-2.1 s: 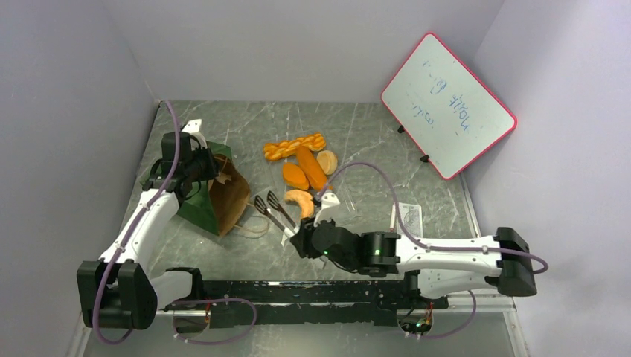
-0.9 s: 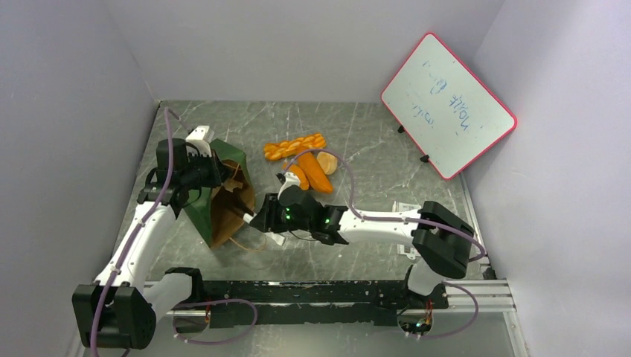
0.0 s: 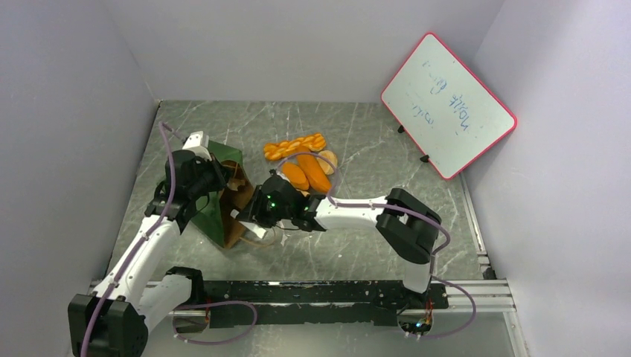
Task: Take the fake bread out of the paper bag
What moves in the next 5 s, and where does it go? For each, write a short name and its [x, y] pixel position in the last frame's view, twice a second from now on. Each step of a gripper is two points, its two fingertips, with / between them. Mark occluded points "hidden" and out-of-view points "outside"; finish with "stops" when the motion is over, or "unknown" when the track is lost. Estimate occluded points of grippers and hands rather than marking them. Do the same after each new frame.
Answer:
green paper bag: [210, 193] [208, 192] [207, 189] [207, 188] [208, 188] [206, 187] [199, 186] stops
metal tongs with white handle: [237, 214] [233, 212] [229, 211] [229, 208] [241, 208] [259, 211] [277, 210] [298, 201] [309, 189] stops
fake bread slice: hidden hidden hidden hidden hidden hidden [246, 176] [273, 162] [292, 154] [284, 155] [282, 158]
robot's left gripper: [232, 171]/[232, 171] [234, 172]/[234, 172] [233, 172]/[233, 172] [232, 172]/[232, 172] [228, 168]/[228, 168] [225, 166]/[225, 166] [217, 159]/[217, 159] [209, 156]/[209, 156] [210, 155]/[210, 155] stops
robot's right gripper: [238, 218]/[246, 221] [236, 218]/[243, 222] [228, 218]/[235, 223] [229, 213]/[230, 214] [248, 214]/[249, 216] [263, 218]/[264, 219] [282, 219]/[284, 220] [300, 211]/[302, 212] [309, 198]/[310, 200] [305, 192]/[307, 194] [306, 191]/[311, 196]

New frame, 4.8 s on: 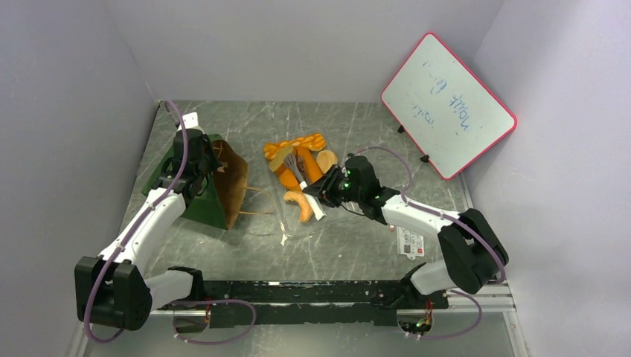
green paper bag: [199, 183] [201, 180] [210, 165] [229, 146] [227, 154] [225, 155] [227, 156] [225, 154] [227, 151] stops
metal tongs with white handle: [304, 186] [309, 185] [321, 179] [348, 164] [359, 169] [363, 172] [366, 173] [365, 172] stops
robot's left gripper: [215, 154]/[215, 154] [214, 154]/[214, 154] [211, 137]/[211, 137] [214, 123]/[214, 123] [212, 132]/[212, 132] [210, 135]/[210, 135] [209, 138]/[209, 138] [205, 138]/[205, 138] [203, 138]/[206, 133] [199, 136]/[206, 124] [196, 129]/[204, 116]
robot's right gripper: [305, 191]/[309, 195] [309, 189]/[313, 194] [319, 182]/[324, 185] [347, 170]/[352, 172] [358, 172]/[363, 173] [365, 172]/[370, 173] [366, 169]/[370, 170] [363, 170]/[369, 171] [360, 171]/[370, 173] [359, 172]/[372, 175] [356, 164]/[377, 169]

